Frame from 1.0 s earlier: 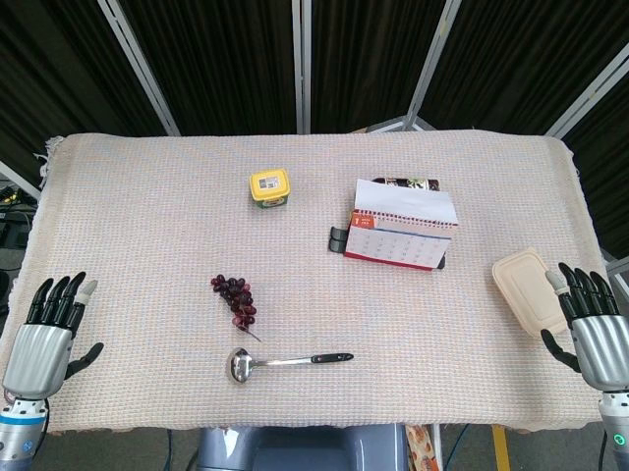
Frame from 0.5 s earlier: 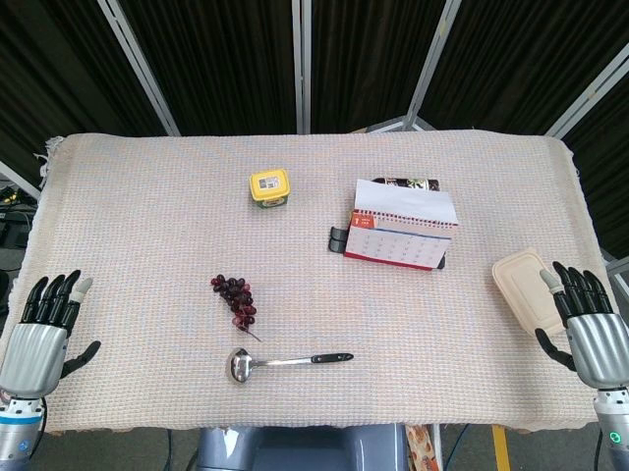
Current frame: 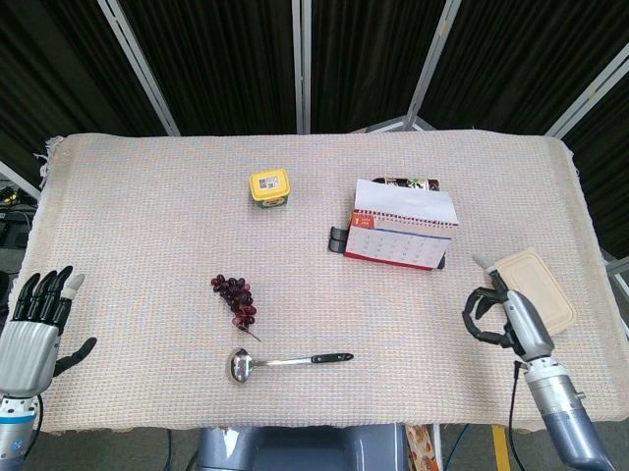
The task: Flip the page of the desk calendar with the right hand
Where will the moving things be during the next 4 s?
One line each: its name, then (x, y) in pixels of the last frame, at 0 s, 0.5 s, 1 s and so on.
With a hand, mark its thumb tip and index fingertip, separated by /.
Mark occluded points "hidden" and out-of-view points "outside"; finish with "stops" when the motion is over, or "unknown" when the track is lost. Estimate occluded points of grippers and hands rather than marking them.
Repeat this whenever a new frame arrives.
spiral-bound desk calendar: (400, 225) (400, 225) (400, 225) (400, 224) (400, 222) (393, 218) (391, 219) (399, 204) (399, 199)
right robot hand: (465, 314)/(475, 257) (413, 314)/(418, 267) (411, 319)/(419, 268) (413, 312)/(423, 264) (410, 303)/(421, 257) (393, 293)/(406, 245) (379, 278)/(393, 232) (409, 218)/(406, 183) (415, 220)/(423, 174)

